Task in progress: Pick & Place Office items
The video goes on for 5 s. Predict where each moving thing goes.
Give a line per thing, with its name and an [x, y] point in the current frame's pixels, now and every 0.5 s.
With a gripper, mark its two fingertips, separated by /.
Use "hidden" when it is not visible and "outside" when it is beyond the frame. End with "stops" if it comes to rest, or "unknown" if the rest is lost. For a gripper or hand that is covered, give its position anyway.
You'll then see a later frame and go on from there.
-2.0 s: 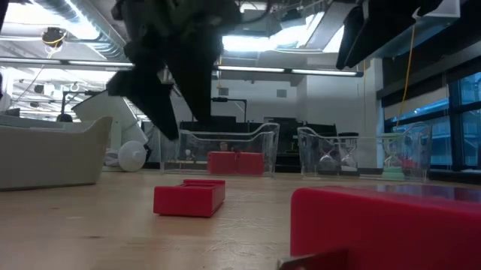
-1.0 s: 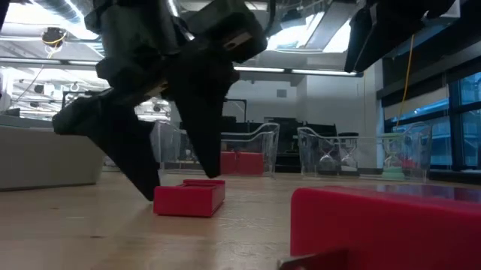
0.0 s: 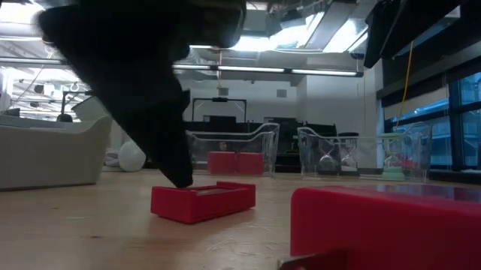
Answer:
small flat red box: [203, 202] [203, 202] [204, 200] [209, 191] [211, 188] [212, 187] [209, 187] [212, 144] [147, 72] [6, 49] hidden
robot's left gripper: [189, 188]/[188, 181] [230, 151]/[230, 148] [230, 187]/[220, 224] [225, 178]/[218, 209] [234, 133]/[279, 114] [202, 179]/[246, 178] [201, 194]/[233, 198] [209, 170]/[230, 171] [166, 77]/[180, 72] outside outside
robot's right gripper: [385, 54]/[368, 63] [385, 54]/[368, 63] [388, 53]/[371, 64] [388, 53]/[371, 64] [391, 52]/[374, 65] [399, 50]/[378, 64] [401, 50]/[379, 64] [400, 50]/[378, 64] [399, 49]/[379, 64] [399, 48]/[380, 64] [394, 48]/[378, 64]

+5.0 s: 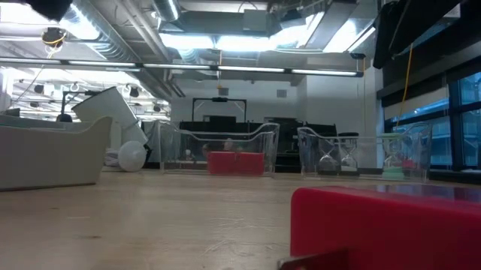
robot's left gripper: outside outside outside outside outside outside outside outside outside [181, 1]/outside [184, 14]/[200, 6]
robot's right gripper: [395, 48]/[378, 64] [397, 48]/[379, 64] [397, 48]/[378, 64] [399, 48]/[380, 64] [451, 16]/[411, 53] outside outside outside outside outside outside

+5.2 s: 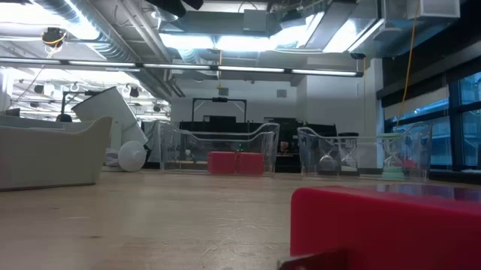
robot's left gripper: [185, 15]/[200, 9] [185, 15]/[200, 9] [185, 16]/[200, 9] [184, 16]/[199, 10] [184, 17]/[199, 10] [183, 19]/[198, 12] [184, 18]/[198, 11] outside outside outside outside

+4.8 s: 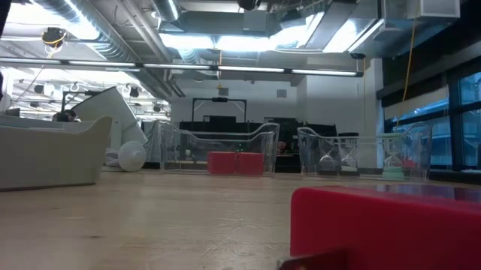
lavender-grey box: hidden hidden [295, 54] [258, 89] [221, 123] [191, 152] [190, 157] stops
robot's left gripper: outside outside [294, 60]/[306, 50] [222, 120]/[231, 119] [195, 137]/[204, 138] [185, 149]/[193, 150] [188, 149]/[198, 149] [201, 124]/[212, 123] [233, 88]/[242, 86] outside [270, 24]/outside

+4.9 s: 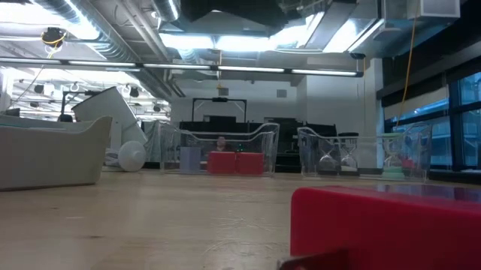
red box with metal part: [389, 232] [389, 232] [389, 232] [398, 229] [374, 94] [356, 5] [350, 5] [339, 3] [334, 0] hidden hidden
robot's left gripper: [285, 24]/outside [223, 7]/outside outside [204, 2]/outside [219, 18]/outside [291, 20]/outside [321, 9]/outside [329, 7]/outside outside outside outside
robot's right gripper: outside outside outside/[313, 163] outside/[314, 238] [405, 27]/[334, 63] outside [354, 9]/[339, 9] [338, 3]/outside outside outside outside

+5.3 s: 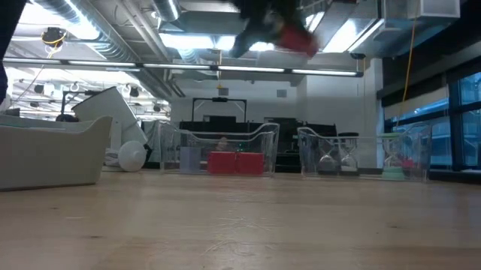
red box with metal part: [296, 40] [222, 119] [221, 134] [219, 148] [217, 160] stops
robot's left gripper: [306, 48]/[315, 36] [221, 125]/[228, 125] [213, 151]/[220, 152] [212, 151]/[222, 152] [216, 110]/[225, 112] [219, 71]/[225, 72] [213, 37]/[218, 35] [209, 30]/[214, 26] [209, 29]/[214, 26] [210, 29]/[215, 26] [214, 28]/[219, 26]
robot's right gripper: outside outside/[365, 5] outside/[365, 4] outside/[365, 4] outside/[441, 26] outside outside outside outside outside outside

